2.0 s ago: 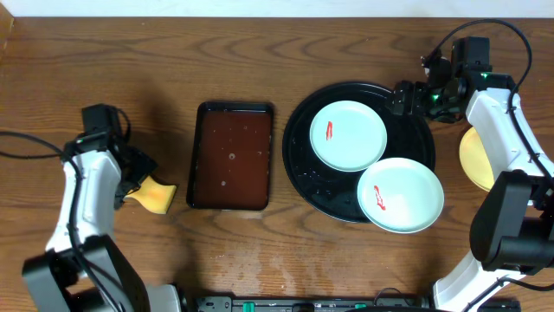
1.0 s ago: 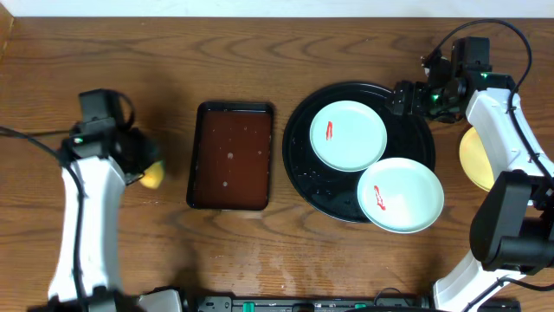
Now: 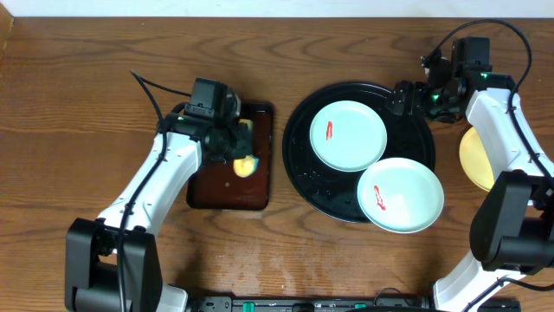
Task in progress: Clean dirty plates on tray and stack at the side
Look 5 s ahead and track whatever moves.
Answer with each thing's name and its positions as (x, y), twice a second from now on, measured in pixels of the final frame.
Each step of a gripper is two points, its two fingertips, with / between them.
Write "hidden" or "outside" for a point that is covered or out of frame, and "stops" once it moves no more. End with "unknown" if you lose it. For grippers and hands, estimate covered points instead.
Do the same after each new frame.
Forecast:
yellow and green sponge: (245, 149) (251, 156) (255, 161) stops
robot's left gripper: (241, 148)/(244, 147) (242, 153)/(264, 148) (244, 151)/(264, 150) (242, 160)/(261, 159) (247, 157)/(262, 155) (253, 154)/(255, 154) (240, 154)/(256, 151) (250, 160)/(259, 159) (254, 161)/(255, 161) (233, 146)/(248, 143) (243, 161)/(263, 159)

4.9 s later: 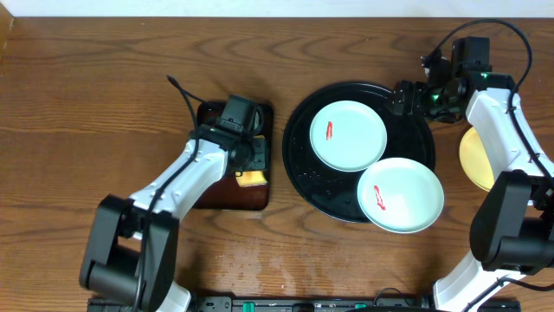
yellow and green sponge: (252, 161) (251, 161) (244, 159) (249, 154) (251, 153) (251, 153) (251, 153) (241, 150) (232, 147) (217, 145) (220, 132)
robot's left gripper: (244, 161)/(264, 159) (243, 163)/(262, 162) (249, 160)/(251, 159) (240, 148)/(242, 148) (237, 153)/(257, 147) (233, 145)/(257, 141) (224, 154)/(248, 150) (230, 161)/(250, 155) (241, 156)/(242, 155) (201, 143)/(203, 143) (210, 141)/(211, 141)

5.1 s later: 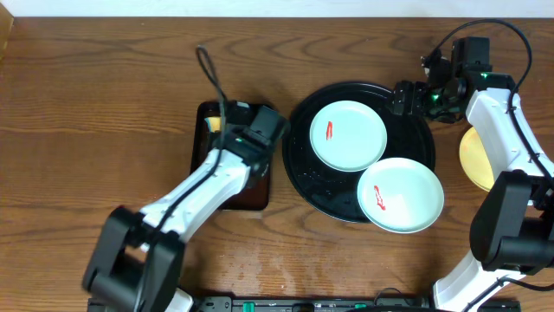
yellow and green sponge: (222, 129) (222, 148) (233, 154) (247, 169) (249, 171) (247, 170) (245, 169) (244, 168) (242, 167) (238, 162) (233, 157)
robot's left gripper: (209, 141)/(211, 142) (211, 151)/(214, 151) (218, 157)/(227, 157) (242, 161)/(254, 161) (244, 155)/(251, 155) (238, 157)/(248, 156) (239, 163)/(253, 162) (243, 164)/(249, 163) (243, 160)/(244, 160) (231, 146)/(233, 145) (232, 146)/(234, 145)

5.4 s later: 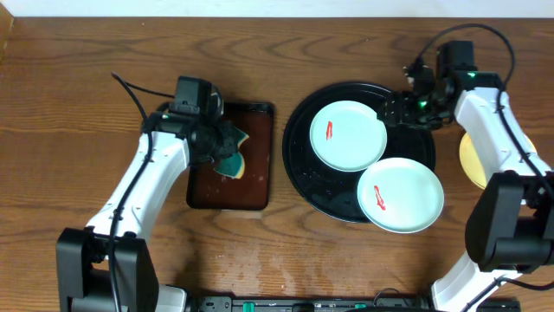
yellow and green sponge: (229, 153) (229, 142) (229, 131) (237, 122) (258, 119) (292, 121) (313, 126) (318, 130) (319, 131) (321, 125) (323, 120)
mint green plate: (348, 136) (347, 136) (345, 136) (344, 136) (344, 136) (342, 137) (338, 137) (335, 138) stops
robot's left gripper: (229, 147)/(230, 146) (220, 123)/(223, 123) (221, 113)/(222, 112) (233, 115)/(235, 115) (253, 105)/(255, 105) (286, 107)/(288, 106) (314, 116)/(316, 116) (314, 123)/(316, 123) (319, 125)/(321, 125) (339, 131)/(341, 131) (324, 112)/(326, 112)
robot's right gripper: (378, 116)/(404, 120) (370, 118)/(393, 116) (371, 128)/(388, 127) (379, 133)/(379, 133) (379, 133)/(379, 133) (378, 133)/(378, 133) (371, 134)/(371, 134) stops

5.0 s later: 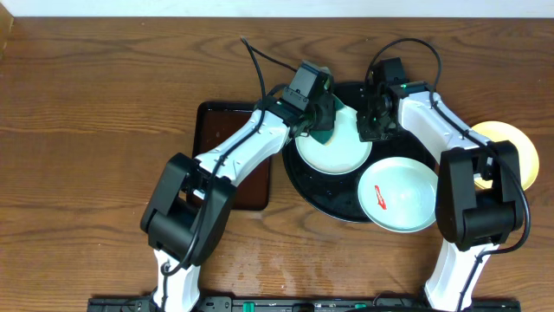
yellow and green sponge: (323, 120) (321, 125) (284, 130) (238, 135) (201, 146) (202, 146) (202, 146) (202, 146) (200, 145) (193, 143) (190, 142)
mint green plate: (333, 139) (333, 139) (332, 140) (332, 140) (331, 140) (340, 127) (353, 120) (334, 124) (288, 127) (254, 113) (237, 95)
robot's left gripper: (324, 112)/(326, 112) (322, 118)/(324, 118) (329, 128)/(331, 128) (243, 125)/(245, 125) (198, 139)/(200, 138) (198, 141)/(201, 140) (198, 141)/(201, 140) (198, 141)/(201, 140) (199, 138)/(201, 138) (186, 137)/(188, 136) (185, 138)/(187, 137)
robot's right gripper: (368, 134)/(368, 134) (367, 133)/(367, 133) (365, 133)/(369, 133) (361, 136)/(369, 135) (366, 135)/(366, 135) (378, 117)/(378, 117) (393, 112)/(393, 112) (372, 118)/(372, 118) (315, 117)/(315, 117) (288, 99)/(288, 99) (261, 80)/(261, 80)

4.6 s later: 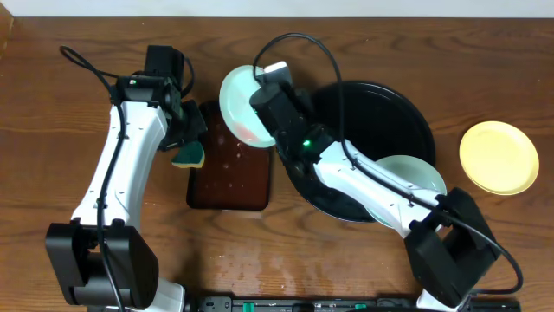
mint green plate: (251, 106) (234, 92) (255, 99) (361, 98) (466, 97) (487, 133) (496, 143) (506, 150) (508, 157) (505, 162) (505, 162)
robot's right gripper: (287, 92)/(287, 92) (258, 81)/(258, 81) (275, 91)/(275, 91) (336, 68)/(336, 68) (514, 115)/(514, 115) (522, 169)/(522, 169) (529, 172)/(529, 172) (547, 171)/(547, 171) (540, 182)/(545, 188) (467, 118)/(477, 123) (323, 129)/(323, 129)

